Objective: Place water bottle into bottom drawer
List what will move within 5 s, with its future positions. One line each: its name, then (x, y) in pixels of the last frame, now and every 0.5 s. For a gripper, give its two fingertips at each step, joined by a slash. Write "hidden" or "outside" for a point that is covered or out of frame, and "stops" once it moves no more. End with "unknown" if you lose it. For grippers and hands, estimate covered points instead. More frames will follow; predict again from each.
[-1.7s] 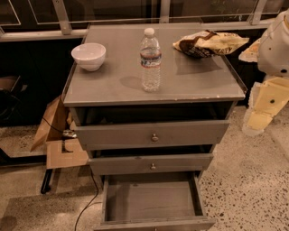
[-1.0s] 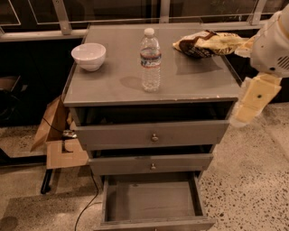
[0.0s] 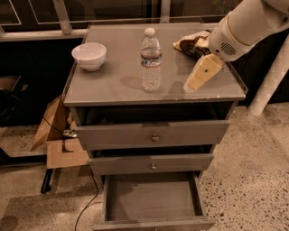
brown and yellow chip bag: (209, 44) (209, 44) (209, 44) (209, 43) (207, 42) (205, 42) (203, 42) (201, 42) (197, 43) (194, 43) (193, 43)
robot gripper with yellow fingers: (188, 89)/(201, 52) (182, 85)/(196, 50) (179, 84)/(193, 49) (176, 83)/(190, 49) (169, 79)/(182, 47) (162, 73)/(176, 43) (156, 70)/(171, 42) (149, 68)/(163, 42) (143, 69)/(156, 43) (139, 68)/(149, 45) (137, 63)/(144, 49)

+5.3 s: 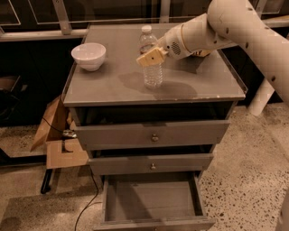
clear plastic water bottle: (150, 58) (151, 58) (153, 56) (158, 54) (162, 54) (169, 66) (175, 88) (173, 106) (174, 118) (176, 136) (175, 156)
robot gripper with yellow fingers: (138, 61)/(144, 51) (139, 60)/(144, 50) (140, 59)/(146, 48) (145, 56)/(151, 44) (148, 56)/(155, 44) (154, 69)/(162, 55) (161, 91)/(168, 76) (158, 110)/(165, 94) (161, 123)/(167, 106) (164, 142)/(169, 124) (165, 162)/(170, 146)

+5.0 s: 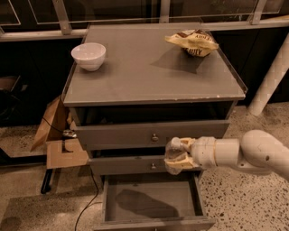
clear plastic water bottle: (175, 156) (176, 172) (176, 174) (172, 183) (164, 194) (164, 195) (165, 198) (162, 197) (159, 197) stops
robot gripper with yellow fingers: (165, 162)/(170, 146) (167, 176)/(171, 161) (167, 179)/(171, 164) (164, 188)/(167, 173) (157, 199)/(160, 185) (157, 200)/(160, 186) (157, 203)/(160, 189) (155, 203)/(157, 189) (152, 203)/(154, 190) stops

